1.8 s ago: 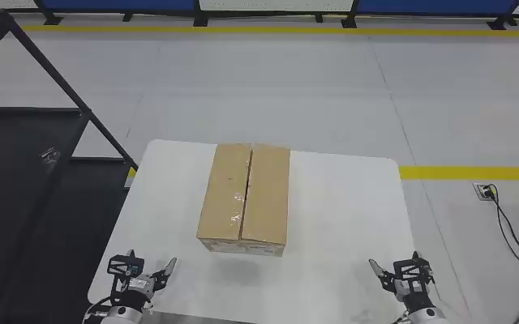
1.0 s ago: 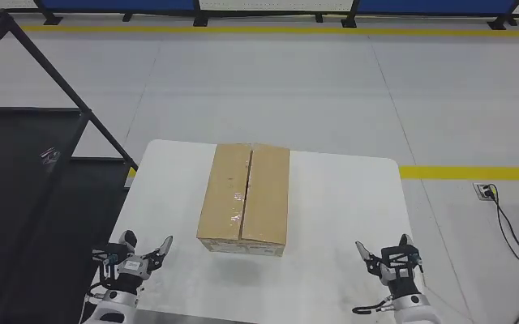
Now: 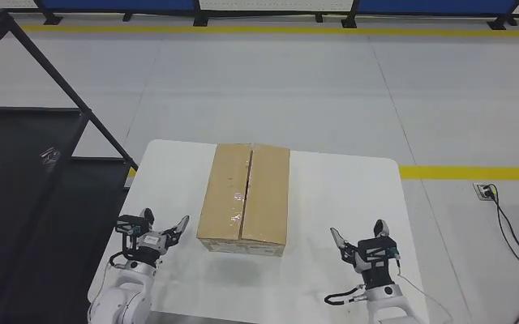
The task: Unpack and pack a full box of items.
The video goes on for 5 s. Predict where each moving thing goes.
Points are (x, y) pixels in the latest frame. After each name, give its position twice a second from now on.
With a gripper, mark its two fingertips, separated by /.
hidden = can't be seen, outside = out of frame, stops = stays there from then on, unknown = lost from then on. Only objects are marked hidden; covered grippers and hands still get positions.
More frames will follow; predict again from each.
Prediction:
brown cardboard box: (246, 199) (249, 200) (255, 200) (262, 201) (268, 200) (277, 197) (280, 196) (280, 196) (280, 196) (280, 195) (283, 191)
robot's left gripper: (143, 211)/(189, 217) (163, 208)/(206, 217) (177, 207)/(219, 220) (184, 210)/(225, 225) (203, 204)/(243, 223) (220, 203)/(258, 226) (221, 203)/(259, 228) (160, 202)/(203, 210) stops
robot's right gripper: (328, 231)/(381, 221) (330, 234)/(383, 225) (337, 238)/(390, 230) (341, 239)/(393, 232) (344, 240)/(397, 233) (347, 239)/(401, 232) (341, 249)/(397, 234) (300, 269)/(345, 239) (271, 270)/(316, 244) (270, 255)/(317, 239) (286, 244)/(334, 234)

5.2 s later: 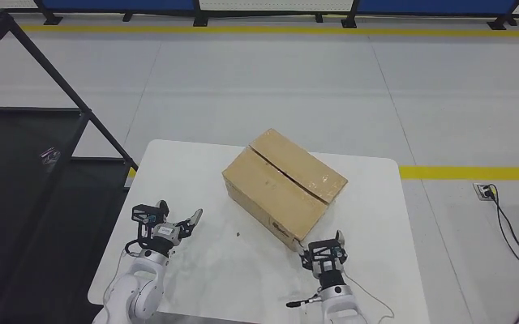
robot's right gripper: (291, 241)/(339, 232) (307, 235)/(355, 231) (316, 233)/(363, 224) (318, 206)/(346, 208) (330, 187)/(342, 201) (347, 185)/(341, 199) (342, 183)/(333, 198) (339, 194)/(329, 203) (321, 199)/(325, 202) (317, 197)/(317, 198) (315, 207)/(315, 207)

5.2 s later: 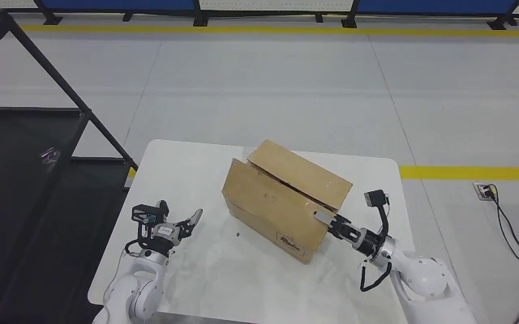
brown cardboard box: (285, 201) (284, 203) (283, 206) (282, 207) (282, 207) (282, 207) (282, 207) (281, 205) (280, 202) (281, 195) (282, 190)
robot's right gripper: (314, 212)/(314, 212) (308, 219)/(308, 219) (305, 222)/(305, 222) (326, 252)/(331, 233) (333, 254)/(339, 230) (306, 282)/(344, 248) (296, 284)/(338, 251) (285, 271)/(328, 243) (285, 253)/(328, 229) (287, 238)/(330, 216) (302, 231)/(347, 214)

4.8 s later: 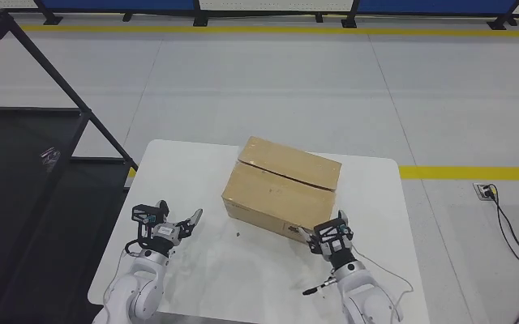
robot's left gripper: (159, 202)/(202, 211) (154, 190)/(200, 200) (179, 174)/(221, 192) (196, 177)/(235, 201) (200, 183)/(238, 210) (173, 184)/(217, 204) (167, 167)/(209, 182) (189, 151)/(225, 173) (192, 153)/(226, 176) (203, 146)/(237, 170) (208, 145)/(241, 169)
robot's right gripper: (296, 230)/(341, 212) (310, 253)/(344, 222) (324, 285)/(350, 236) (324, 285)/(350, 238) (322, 286)/(347, 239) (320, 290)/(345, 242) (321, 287)/(345, 240) (341, 302)/(367, 255) (344, 305)/(370, 261) stops

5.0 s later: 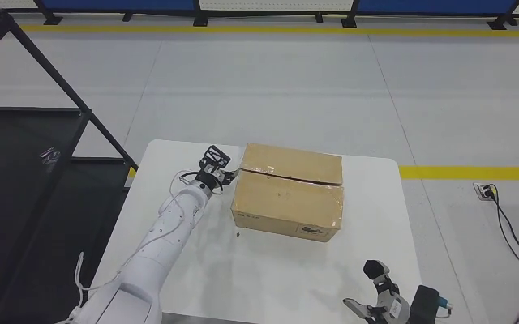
clear tape strip: (241, 160) (236, 159) (232, 158) (226, 161) (217, 163) (206, 172) (210, 185) (213, 187) (215, 185) (216, 183) (218, 176)
robot's left gripper: (208, 145)/(241, 169) (197, 140)/(235, 160) (182, 138)/(224, 153) (164, 140)/(211, 150) (145, 154)/(193, 157) (122, 178)/(172, 173) (103, 203)/(154, 192) (133, 192)/(183, 196) (181, 164)/(216, 186) (189, 167)/(221, 188) (182, 160)/(218, 175)

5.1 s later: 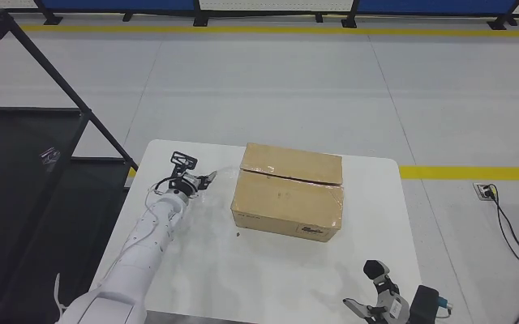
clear tape strip: (219, 174) (219, 165) (215, 163) (211, 167) (210, 174) stops
robot's left gripper: (179, 159)/(217, 173) (166, 152)/(207, 161) (151, 156)/(195, 160) (135, 169)/(179, 165) (144, 170)/(186, 168) (124, 186)/(167, 176) (108, 189)/(151, 172) (141, 186)/(183, 184) (187, 180)/(223, 199) (176, 181)/(215, 198) (151, 188)/(189, 200)
robot's right gripper: (344, 305)/(370, 261) (344, 305)/(370, 261) (344, 305)/(370, 261) (344, 305)/(370, 261) (344, 305)/(370, 261) (344, 305)/(370, 261) (344, 305)/(370, 261) (344, 305)/(370, 261) (349, 245)/(377, 228) (345, 222)/(370, 214) (363, 158)/(369, 177)

